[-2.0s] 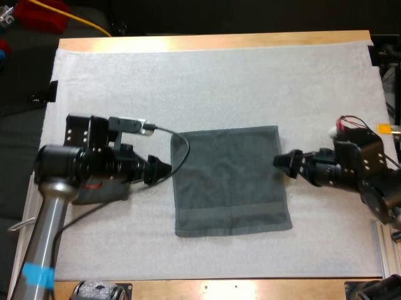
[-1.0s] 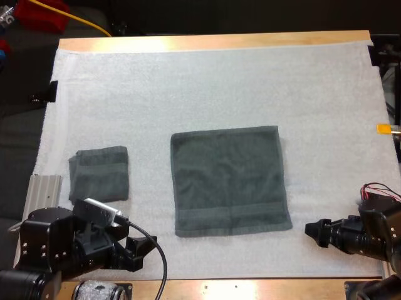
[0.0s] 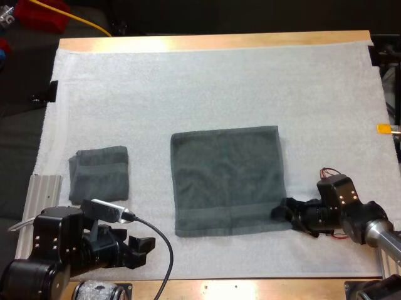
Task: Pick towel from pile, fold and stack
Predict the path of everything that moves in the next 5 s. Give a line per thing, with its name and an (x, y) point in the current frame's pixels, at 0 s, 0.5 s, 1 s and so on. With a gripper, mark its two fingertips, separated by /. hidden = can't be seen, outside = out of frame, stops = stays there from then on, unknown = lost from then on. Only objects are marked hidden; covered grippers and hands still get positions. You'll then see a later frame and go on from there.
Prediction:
dark gray towel: (229, 181) (229, 181) (229, 181) (229, 181) (229, 182) (228, 182) (228, 182) (222, 199) (222, 186) (223, 180) (223, 173)
robot's left gripper: (127, 234)/(152, 237) (129, 233)/(154, 234) (148, 232)/(169, 228) (165, 225)/(183, 216) (176, 229)/(194, 221) (185, 231)/(197, 226) (187, 229)/(188, 229) (183, 251)/(184, 251) (188, 217)/(189, 216) (188, 185)/(189, 184) (182, 173)/(183, 173)
robot's right gripper: (275, 217)/(295, 221) (279, 219)/(288, 222) (283, 221)/(285, 221) (284, 222)/(285, 222) (284, 222)/(285, 222) (284, 222)/(285, 222) (283, 219)/(284, 219) (275, 231)/(277, 231) (263, 207)/(264, 207) (267, 174)/(267, 175) (264, 157)/(264, 158)

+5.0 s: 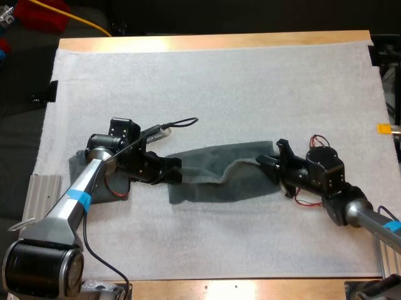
robot's left gripper: (182, 173)/(183, 173) (176, 169)/(177, 168) (172, 167)/(191, 160) (168, 160)/(187, 157) (158, 159)/(179, 160) (148, 169)/(170, 172) (145, 182)/(167, 184) (146, 183)/(168, 184) (146, 189)/(168, 190) stops
robot's right gripper: (264, 157)/(264, 158) (266, 156)/(267, 157) (262, 135)/(271, 148) (259, 135)/(271, 142) (265, 153)/(283, 156) (273, 167)/(296, 163) (291, 170)/(319, 161) (315, 160)/(340, 157) (300, 161)/(319, 161) (282, 157)/(300, 158) (257, 164)/(275, 164)

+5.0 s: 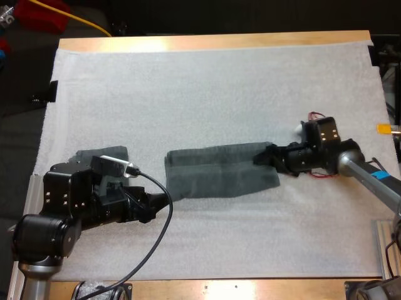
dark gray towel: (222, 171) (222, 172) (232, 175) (262, 177) (284, 179) (269, 181) (257, 182) (254, 181) stops
robot's left gripper: (146, 191)/(168, 193) (145, 194)/(167, 195) (145, 193)/(167, 194) (145, 192)/(168, 194) (146, 190)/(168, 192) (146, 190)/(168, 192) (148, 191)/(169, 193) (148, 191)/(170, 193) (148, 191)/(170, 193) (149, 192)/(170, 194) (152, 197)/(173, 199)
robot's right gripper: (257, 164)/(275, 164) (254, 169)/(266, 170) (275, 175)/(275, 175) (313, 180)/(314, 180) (326, 176)/(327, 176) (294, 178)/(295, 178) (258, 182)/(259, 182) (251, 182)/(253, 182) (230, 176)/(256, 176) (211, 189)/(236, 185) (212, 187)/(236, 182)

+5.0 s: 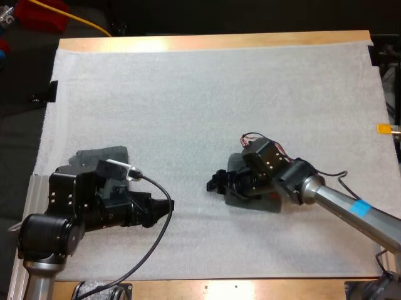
robot's left gripper: (152, 197)/(173, 199) (154, 198)/(174, 200) (157, 199)/(175, 201) (157, 199)/(175, 201) (157, 199)/(175, 202) (157, 197)/(176, 200) (157, 197)/(176, 200) (157, 191)/(177, 194) (165, 176)/(185, 175) (181, 168)/(200, 167) (203, 173)/(222, 167)
robot's right gripper: (212, 187)/(236, 182) (228, 186)/(254, 174) (247, 190)/(270, 168) (248, 194)/(268, 172) (248, 195)/(269, 174) (255, 186)/(280, 164) (262, 192)/(290, 174) (263, 199)/(290, 182) (264, 197)/(292, 180) (266, 189)/(296, 174) (266, 189)/(296, 174)

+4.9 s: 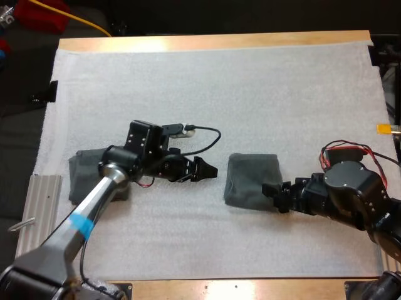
dark gray towel: (253, 182) (253, 182) (253, 182) (253, 182) (256, 181) (260, 181) (253, 174) (218, 166) (176, 161) (150, 165) (124, 168)
robot's left gripper: (202, 171)/(221, 166) (204, 184)/(223, 175) (210, 186)/(229, 176) (226, 189)/(246, 178) (246, 190)/(267, 180) (262, 189)/(269, 186) (264, 182)/(265, 182) (222, 171)/(223, 171) (173, 159)/(175, 160) (133, 155)/(135, 155) (112, 158)/(114, 158)

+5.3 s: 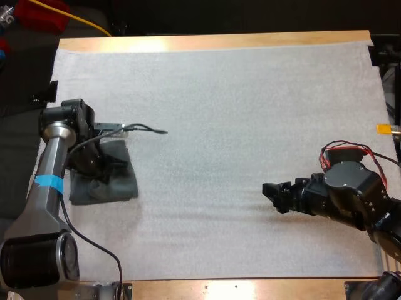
dark gray towel: (109, 171) (105, 172) (101, 174) stops
robot's left gripper: (105, 173)/(107, 173) (93, 170)/(99, 170) (57, 165)/(87, 165) (81, 146)/(108, 140) (78, 146)/(105, 140) (93, 155)/(119, 149) (86, 150)/(114, 144) (99, 171)/(124, 165) (82, 149)/(110, 143) (93, 157)/(119, 150) (94, 148)/(119, 141)
robot's right gripper: (266, 189)/(296, 175) (266, 189)/(296, 175) (266, 189)/(296, 175) (264, 189)/(293, 173) (257, 176)/(286, 159) (257, 176)/(286, 159) (257, 177)/(286, 161) stops

